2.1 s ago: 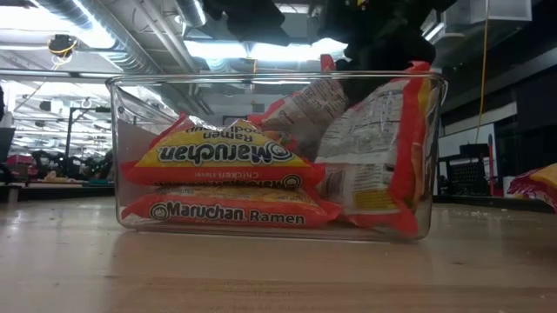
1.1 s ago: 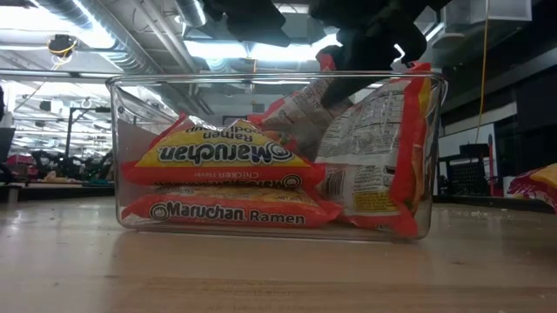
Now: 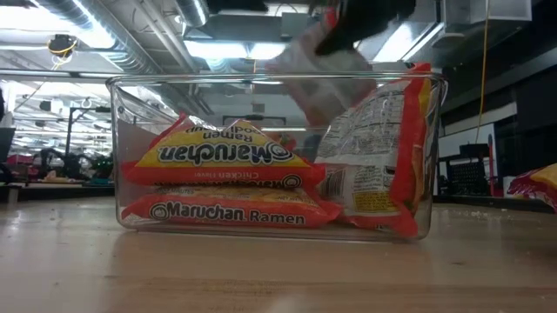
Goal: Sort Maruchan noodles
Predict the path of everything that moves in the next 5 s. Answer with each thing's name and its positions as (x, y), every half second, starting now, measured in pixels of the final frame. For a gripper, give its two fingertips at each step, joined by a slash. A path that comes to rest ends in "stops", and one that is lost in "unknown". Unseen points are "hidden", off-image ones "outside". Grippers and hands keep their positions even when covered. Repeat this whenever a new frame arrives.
orange Maruchan ramen packet: (320, 73) (328, 43) (335, 14) (338, 2) (338, 2) (339, 2) (335, 5) (278, 21) (280, 37) (293, 68) (299, 87)
robot's left gripper: (269, 13)/outside (281, 0)/outside outside outside outside outside outside (280, 19)/(269, 19) (284, 30)/(265, 47) (295, 76)/(271, 95) (315, 100)/(291, 119)
robot's right gripper: (315, 51)/(315, 51) outside outside outside outside outside outside outside outside outside outside

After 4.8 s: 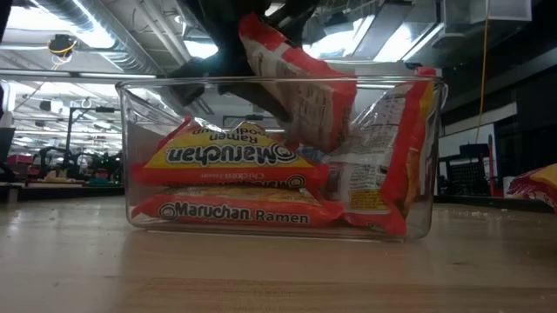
orange Maruchan ramen packet: (300, 87) (298, 87) (291, 91) (278, 112) (274, 118) (272, 118) (269, 124) stops
dark red and yellow ramen packet: (541, 188) (541, 188) (541, 188) (541, 188) (541, 188) (541, 188) (541, 188) (541, 188) (541, 188) (542, 187) (542, 200)
robot's left gripper: (313, 100)/(290, 120) (315, 95)/(292, 116) (313, 85)/(287, 111) (291, 81)/(268, 108) (240, 71)/(224, 87) (312, 37)/(312, 29) (272, 121)/(277, 116) (268, 116)/(274, 109) (271, 67)/(276, 50) (270, 59)/(274, 41) (269, 58)/(273, 40)
robot's right gripper: outside outside outside outside outside outside outside (458, 81)/(450, 105) (512, 113)/(494, 142) outside/(536, 160) outside

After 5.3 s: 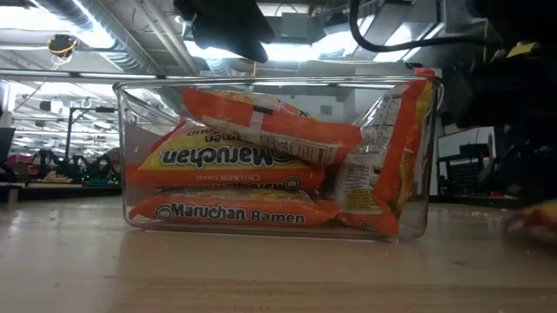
orange Maruchan ramen packet: (271, 124) (271, 124) (271, 124) (271, 124) (271, 124) (271, 124) (269, 124) (268, 124) (266, 124) (258, 126) (257, 126)
dark red and yellow ramen packet: (540, 223) (542, 182) (534, 188) (527, 201) (527, 200) (497, 197) (491, 172) (493, 141) (496, 110) (425, 33) (392, 12)
clear plastic bin: (277, 156) (277, 156) (277, 156) (277, 156) (277, 156) (277, 156) (275, 156) (274, 156) (272, 156) (264, 156) (262, 156)
robot's left gripper: (268, 60)/(273, 43) (268, 60)/(273, 44) (277, 51)/(284, 32) (290, 37)/(299, 16) (291, 39)/(299, 20) (291, 39)/(299, 20) (291, 40)/(298, 22) (292, 39)/(299, 21) (303, 29)/(314, 8) (321, 16)/outside outside
robot's right gripper: outside outside outside outside outside outside/(517, 202) (508, 203)/(474, 199) (511, 202)/(505, 202) (518, 129)/(516, 131) (438, 26)/(438, 29) outside

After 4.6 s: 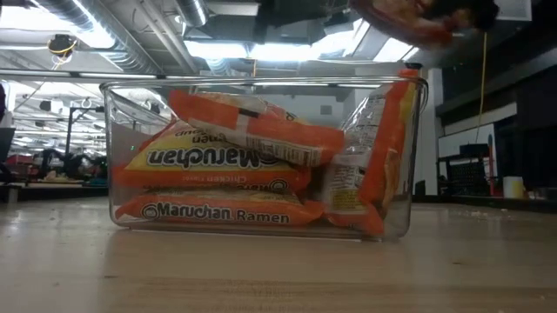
dark red and yellow ramen packet: (407, 16) (388, 11) (368, 6) (348, 2) (350, 2) (354, 14) (330, 76) (316, 113) (311, 126) (308, 132) hidden
robot's left gripper: (327, 11)/outside outside outside outside outside outside (316, 91)/(321, 84) (304, 109)/(310, 102) (308, 122)/(315, 114) (307, 124)/(318, 110) (306, 110)/(317, 91)
robot's right gripper: (425, 15)/(425, 17) outside outside outside outside outside outside outside outside outside outside

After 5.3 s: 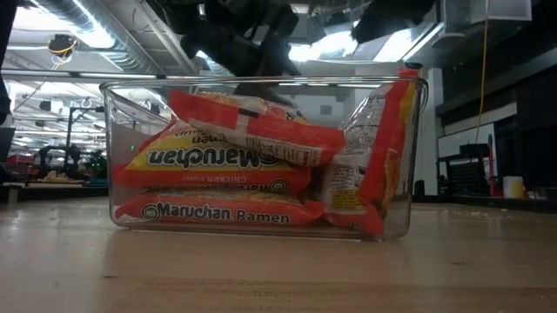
robot's left gripper: (296, 108)/(307, 89) (275, 50)/(281, 32) outside outside outside outside (161, 27)/(149, 8) (150, 21)/(141, 3) (156, 73)/(152, 59) stops
robot's right gripper: (353, 29)/(358, 34) (303, 72)/(310, 77) (279, 101)/(285, 105) outside outside outside (454, 16)/(446, 36) (451, 26)/(443, 46) (438, 67)/(433, 82) (445, 60)/(435, 76) (445, 60)/(435, 76)

